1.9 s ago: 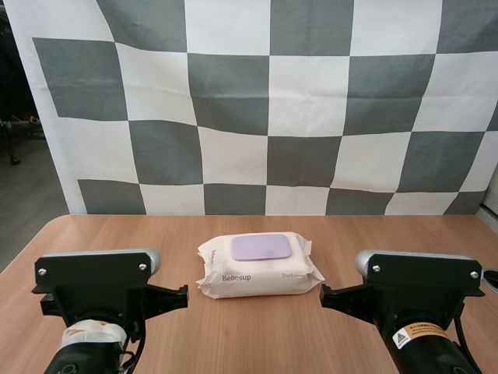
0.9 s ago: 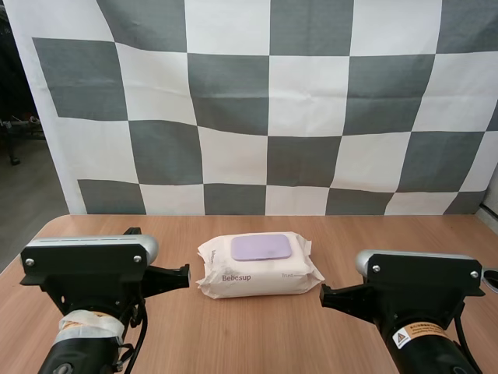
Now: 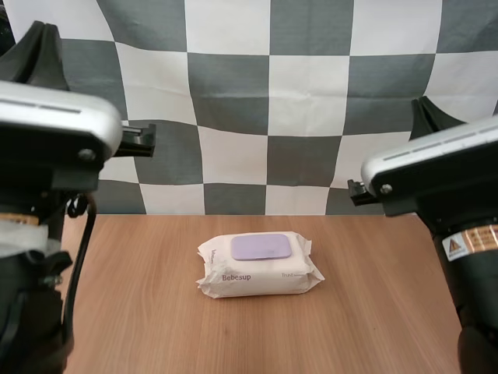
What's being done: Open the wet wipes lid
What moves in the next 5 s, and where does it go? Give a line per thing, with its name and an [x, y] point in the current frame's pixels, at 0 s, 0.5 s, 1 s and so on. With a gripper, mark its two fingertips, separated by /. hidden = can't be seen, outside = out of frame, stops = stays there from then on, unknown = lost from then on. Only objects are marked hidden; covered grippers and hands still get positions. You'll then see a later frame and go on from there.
robot's left gripper: [33, 48]/[33, 48] [96, 64]/[96, 64] [153, 201]/[153, 201] [209, 294]/[209, 294] [190, 262]/[208, 286] [198, 268]/[215, 290] [213, 262]/[230, 283] [218, 275]/[228, 287] [230, 286]/[230, 286] stops
robot's right gripper: [423, 108]/[423, 108] [411, 89]/[411, 89] [354, 190]/[354, 190] [332, 232]/[332, 232] [306, 242]/[318, 224] [288, 251]/[300, 233] [285, 250]/[296, 233] [287, 252]/[298, 234] [282, 274]/[289, 253] [275, 276]/[284, 260] [274, 276]/[278, 257]

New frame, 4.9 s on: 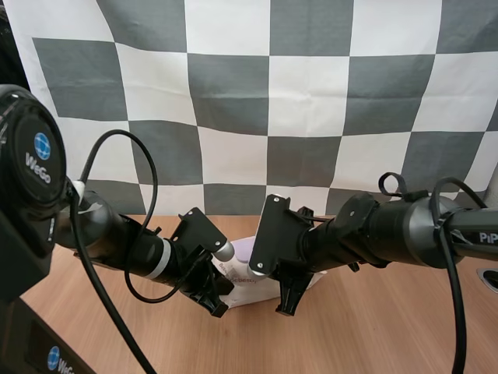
wet wipes pack: [263, 269] [263, 269] [264, 269] [265, 270] [265, 268] [263, 267] [262, 258] [259, 263] stops
purple wipes lid: [262, 249] [262, 248] [261, 247] [261, 248] [261, 245] [260, 244] [257, 235] [252, 240] [251, 243] [252, 244] [249, 235]
robot's right gripper: [272, 276]/[276, 257] [279, 269]/[283, 250] [269, 264]/[272, 244] [272, 268]/[275, 249] [275, 257]/[277, 249] [276, 254]/[278, 246] [279, 236]/[281, 228] [273, 210]/[273, 210] [280, 231]/[280, 231] [279, 257]/[279, 257] [272, 242]/[272, 242]

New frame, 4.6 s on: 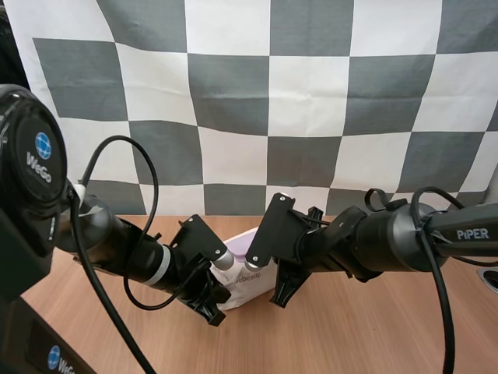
wet wipes pack: [259, 266] [258, 264] [258, 263] [258, 263] [258, 263] [255, 262] [252, 260] stops
purple wipes lid: [252, 244] [248, 233] [244, 223] [240, 222] [237, 223] [239, 222] [244, 220] [248, 219] stops
robot's left gripper: [228, 295]/[228, 296] [228, 295]/[228, 295] [228, 295]/[228, 295] [228, 295]/[228, 295] [228, 295]/[228, 295] [225, 294]/[225, 294] [182, 244]/[195, 258] [180, 206]/[180, 206] [99, 194]/[99, 194] [75, 206]/[76, 206] [102, 228]/[103, 228]
robot's right gripper: [280, 257]/[280, 257] [273, 244]/[273, 244] [263, 216]/[263, 216] [255, 216]/[255, 216] [252, 217]/[252, 217] [253, 214]/[253, 214] [277, 176]/[279, 174] [312, 155]/[312, 155] [431, 184]/[431, 184] [429, 197]/[429, 197] [433, 218]/[433, 218]

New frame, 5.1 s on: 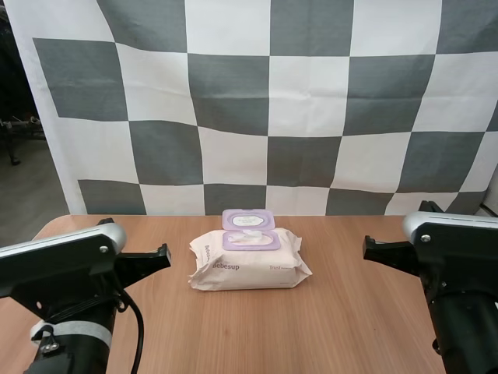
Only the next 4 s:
robot's left gripper: [107, 226]/[108, 226] [157, 227]/[157, 227] [177, 253]/[177, 253] [160, 264]/[161, 264] [138, 267]/[138, 267] stops
robot's right gripper: [430, 210]/[430, 210] [363, 179]/[363, 179] [341, 189]/[341, 189] [380, 201]/[380, 201] [354, 210]/[354, 210] [339, 255]/[339, 255] [339, 256]/[339, 256] [341, 259]/[341, 259] [344, 262]/[344, 262]

